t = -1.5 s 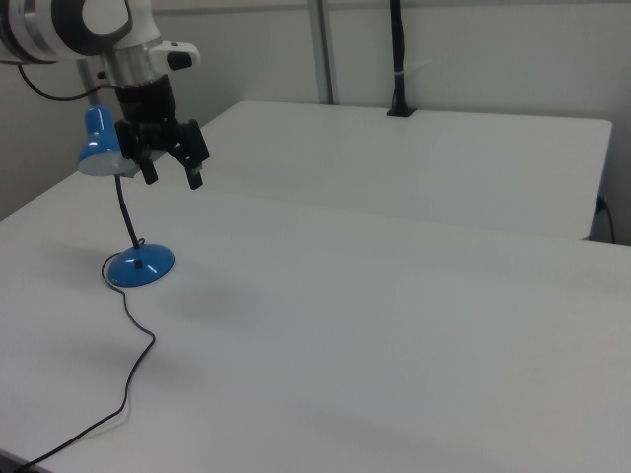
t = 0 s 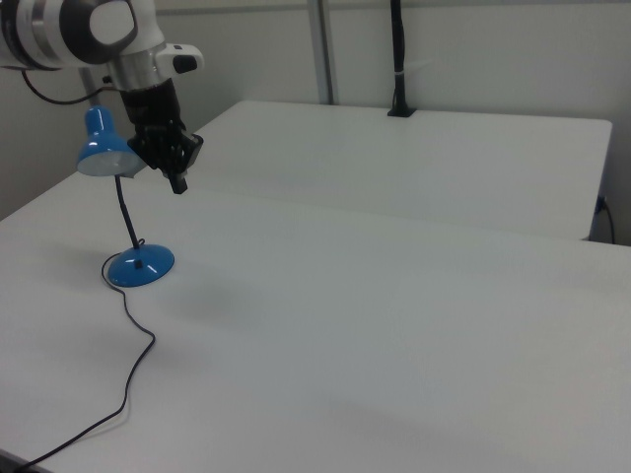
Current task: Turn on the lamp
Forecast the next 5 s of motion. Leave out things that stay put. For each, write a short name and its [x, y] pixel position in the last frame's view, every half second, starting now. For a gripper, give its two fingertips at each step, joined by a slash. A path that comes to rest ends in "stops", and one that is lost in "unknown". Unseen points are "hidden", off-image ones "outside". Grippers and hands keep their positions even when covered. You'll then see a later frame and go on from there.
gripper: [183, 192]/[183, 192] [144, 208]/[143, 209] [148, 251]/[148, 251] [144, 256]/[143, 256] [138, 255]/[138, 255] stops

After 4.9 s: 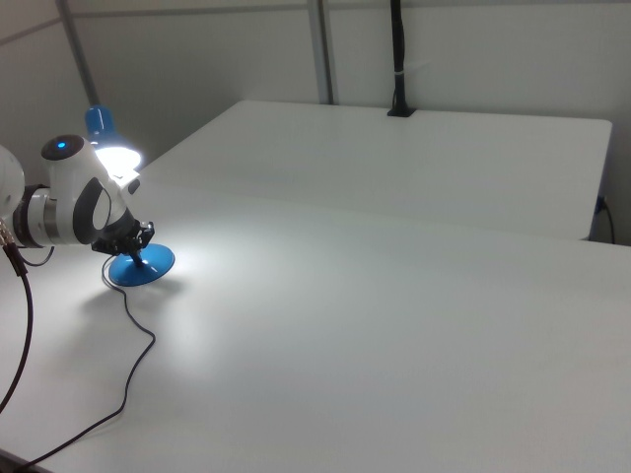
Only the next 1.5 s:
gripper: [139, 258]/[139, 258] [141, 265]/[141, 265] [165, 253]/[164, 253] [188, 200]/[184, 199]

